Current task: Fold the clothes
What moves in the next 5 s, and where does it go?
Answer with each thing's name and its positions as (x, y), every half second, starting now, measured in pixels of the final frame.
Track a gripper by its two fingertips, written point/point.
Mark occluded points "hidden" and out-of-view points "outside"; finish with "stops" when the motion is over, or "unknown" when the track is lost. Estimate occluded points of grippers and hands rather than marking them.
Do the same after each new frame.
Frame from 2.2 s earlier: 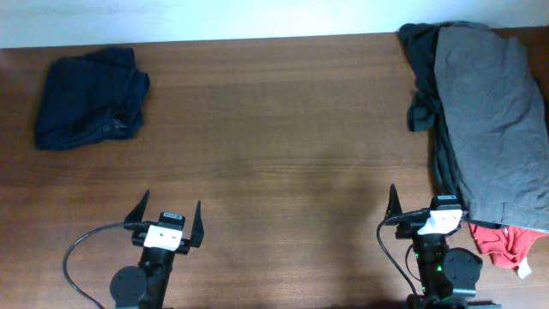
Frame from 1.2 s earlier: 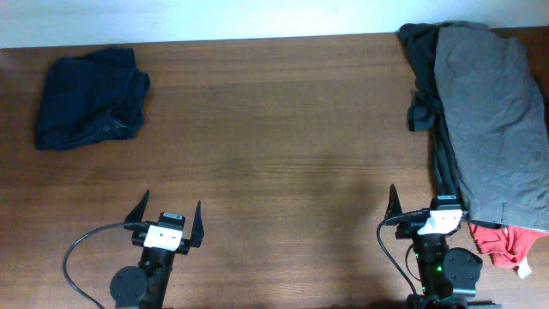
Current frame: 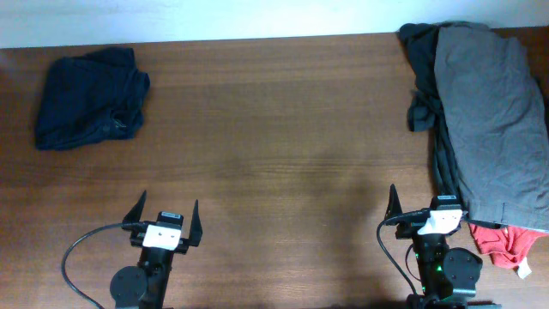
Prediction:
robot's left gripper: (146, 193)/(194, 201) (150, 188)/(198, 199) (161, 179)/(208, 197) (164, 129)/(207, 144) (197, 105)/(233, 114) (238, 85)/(273, 100) (254, 107)/(286, 125) stops
robot's right gripper: (393, 186)/(439, 184) (391, 183)/(437, 178) (405, 158)/(453, 154) (405, 102)/(450, 105) (474, 92)/(510, 113) (534, 126)/outside (527, 158)/(547, 185) (534, 160)/(539, 167) (529, 151)/(545, 173) (530, 165)/(536, 172) (539, 133)/(539, 133)

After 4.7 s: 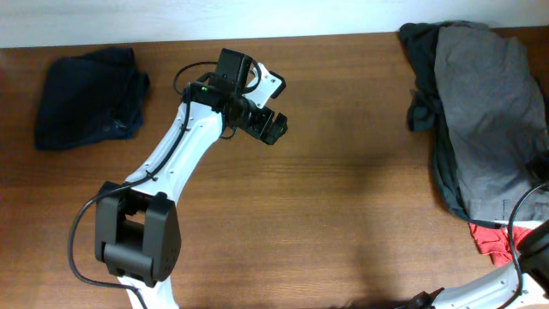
gray shorts: (494, 125) (492, 117) (451, 101) (352, 126) (317, 134) (309, 136) (309, 136) (303, 136) (277, 135) (260, 134) (260, 134)
robot's left gripper: (254, 110)/(285, 129) (250, 99)/(282, 117) (180, 65)/(219, 75) (132, 69)/(173, 73) (129, 69)/(171, 72) (191, 106)/(224, 117) (213, 147)/(240, 157) (233, 169)/(233, 169) (175, 147)/(179, 147) (135, 104)/(172, 102) (168, 108)/(205, 109)
robot's right gripper: (533, 163)/(534, 164) (518, 105)/(518, 105) (359, 76)/(359, 76) (239, 121)/(239, 121) (228, 139)/(254, 126) (326, 104)/(358, 105) (329, 111)/(361, 112) (329, 109)/(362, 110) (337, 105)/(370, 107) (344, 96)/(378, 97) (349, 106)/(382, 107)

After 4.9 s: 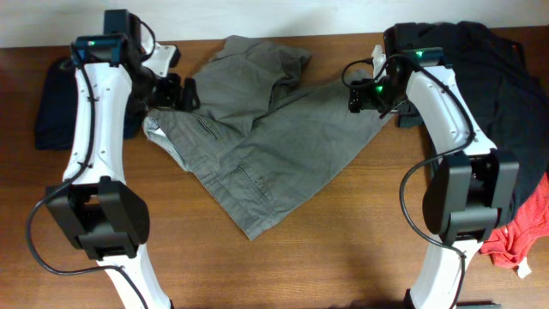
gray shorts: (260, 134) (260, 134) (260, 134) (255, 135) (248, 137) (250, 139) (264, 145) (279, 152) stops
robot's left gripper: (161, 105)/(199, 105) (207, 132)/(225, 133) (246, 186)/(246, 186) (228, 195)/(228, 195) (204, 195)/(204, 195) (196, 166)/(197, 165) (188, 149)/(197, 148) (185, 148)/(197, 147) (184, 137)/(196, 136) (163, 132)/(175, 129) (165, 133)/(176, 129)
robot's right gripper: (349, 106)/(382, 107) (361, 103)/(366, 103) (362, 106)/(362, 106) (362, 106)/(362, 106) (359, 120)/(359, 120) (355, 156)/(355, 156) (367, 165)/(367, 166) (387, 193)/(387, 193) (369, 131)/(383, 132) (322, 78)/(341, 74) (305, 81)/(305, 81)

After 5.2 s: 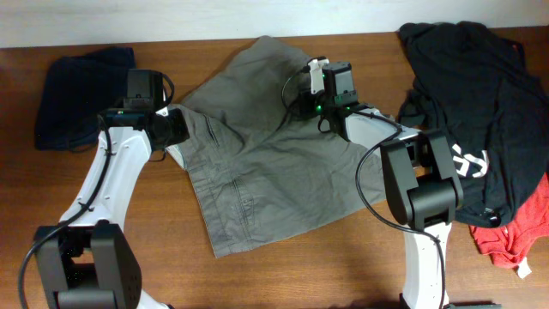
gray shorts: (280, 153) (286, 154) (298, 161) (303, 165) (303, 165) (303, 162) (296, 154) stops
robot's left gripper: (165, 134)/(176, 131) (167, 136)/(178, 132) (167, 140)/(179, 137) (170, 110)/(195, 106) (185, 104)/(207, 101) (199, 84)/(199, 84) (181, 93)/(181, 93) (163, 100)/(195, 93) (187, 88)/(217, 90) (194, 100)/(222, 101) (206, 85)/(219, 87)
robot's right gripper: (302, 93)/(302, 93) (315, 106)/(315, 106) (354, 139)/(354, 139) (358, 137)/(361, 138) (359, 121)/(365, 122) (360, 121)/(366, 122) (365, 118)/(372, 119) (362, 95)/(372, 96) (353, 113)/(362, 114) (353, 113)/(362, 113) (355, 109)/(359, 110)

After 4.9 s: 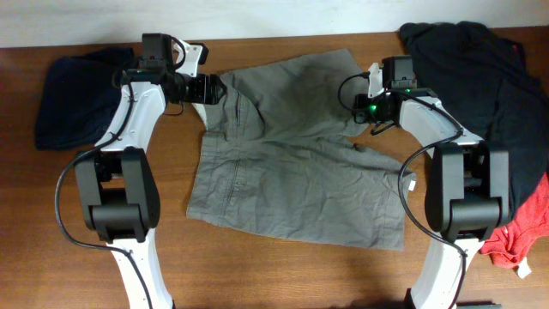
gray shorts: (296, 154) (291, 152) (286, 149) stops
robot's left gripper: (201, 86)/(224, 88) (207, 83)/(207, 83) (191, 75)/(191, 75) (179, 104)/(181, 103) (153, 90)/(189, 89) (153, 100)/(191, 94) (151, 111)/(192, 104) (162, 177)/(203, 166) (184, 208)/(220, 202) (180, 203)/(216, 200) (203, 207)/(205, 207)
robot's right gripper: (353, 110)/(361, 111) (357, 103)/(357, 103) (361, 98)/(361, 98) (361, 102)/(366, 102) (356, 107)/(376, 108) (379, 105)/(413, 108) (400, 159)/(435, 171) (377, 215)/(411, 225) (366, 224)/(399, 236) (365, 220)/(397, 232) (365, 225)/(396, 238)

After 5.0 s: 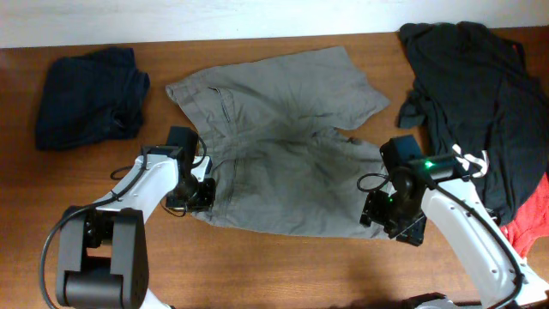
gray shorts: (287, 146) (281, 148) (278, 149) (278, 149) (275, 143) (274, 146) (280, 160) (275, 158) (270, 158) (267, 154) (266, 154)
robot's left gripper: (203, 207)/(205, 207) (184, 201)/(185, 201) (182, 197)/(182, 197) (182, 198)/(183, 198) (173, 197)/(173, 197) (162, 181)/(162, 181) (155, 185)/(155, 185) (147, 175)/(148, 174) (150, 147)/(150, 147) (148, 134)/(152, 133) (114, 128)/(155, 116)
robot's right gripper: (365, 225)/(396, 238) (369, 221)/(399, 234) (362, 236)/(388, 246) (359, 246)/(376, 253) (366, 240)/(367, 241) (396, 211)/(396, 211) (420, 227)/(420, 227) (389, 135)/(389, 136) (360, 123)/(361, 123) (348, 118)/(349, 119) (339, 113)/(374, 116)

